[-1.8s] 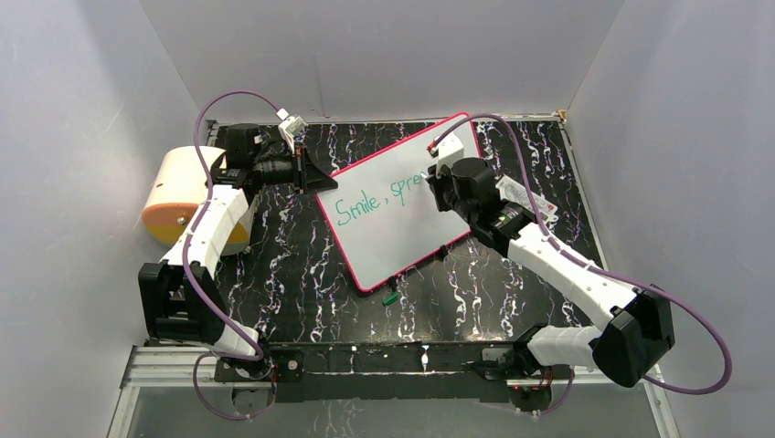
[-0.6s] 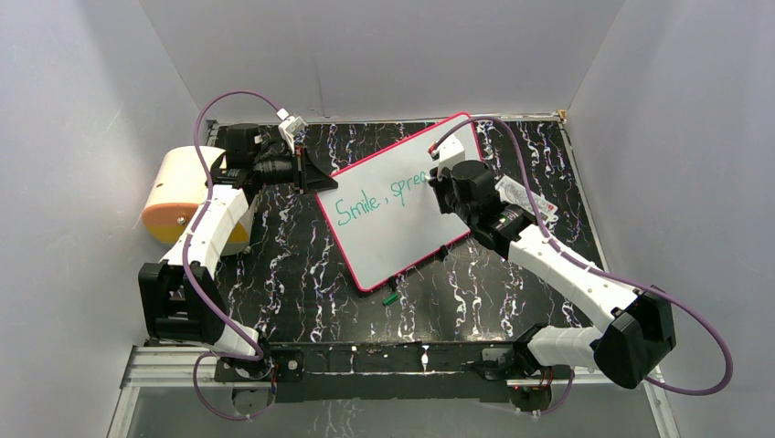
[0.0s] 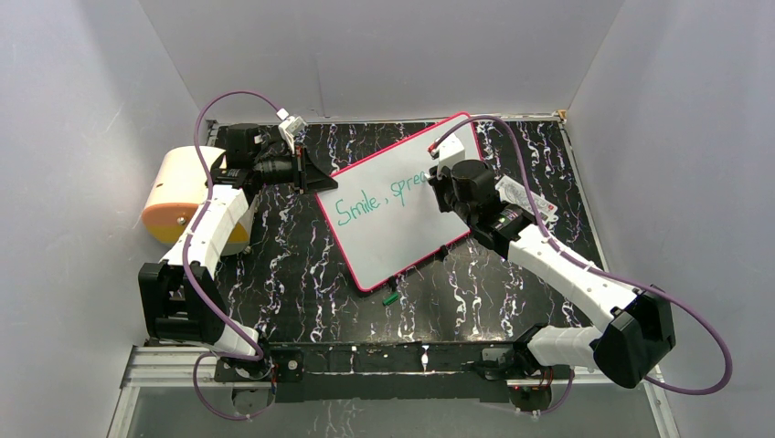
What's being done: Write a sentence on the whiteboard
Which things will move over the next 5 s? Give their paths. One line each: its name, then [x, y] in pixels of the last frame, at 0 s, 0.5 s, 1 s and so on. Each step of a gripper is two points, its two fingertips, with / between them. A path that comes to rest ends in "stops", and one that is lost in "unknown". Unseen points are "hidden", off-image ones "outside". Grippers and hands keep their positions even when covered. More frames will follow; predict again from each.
robot's right gripper: [435, 184]/[438, 183] [437, 188]/[440, 187] [440, 191]/[443, 189] [444, 185]/[447, 183] [442, 182]/[445, 181] [439, 181]/[443, 180] [438, 184]/[441, 182] [439, 187]/[442, 186] [441, 186]/[444, 185] [442, 184]/[445, 182] [440, 166]/[444, 164]

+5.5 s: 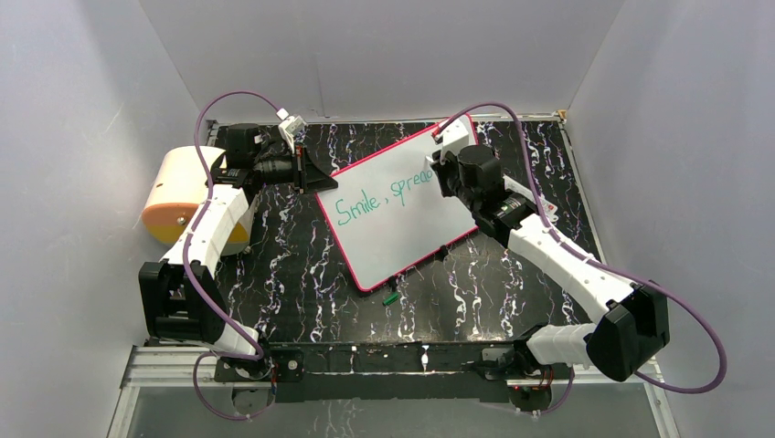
green-ink whiteboard marker: [441, 167] [441, 172] [442, 178] [444, 181] [449, 182] [448, 189] [416, 221] [389, 251] [375, 261] stops
robot's right gripper: [437, 168]/[440, 166] [439, 174]/[442, 173] [441, 182]/[444, 181] [444, 186]/[447, 185] [449, 181]/[452, 179] [448, 187]/[451, 185] [416, 217]/[419, 215] [395, 242]/[398, 240] [389, 249]/[391, 246] stops

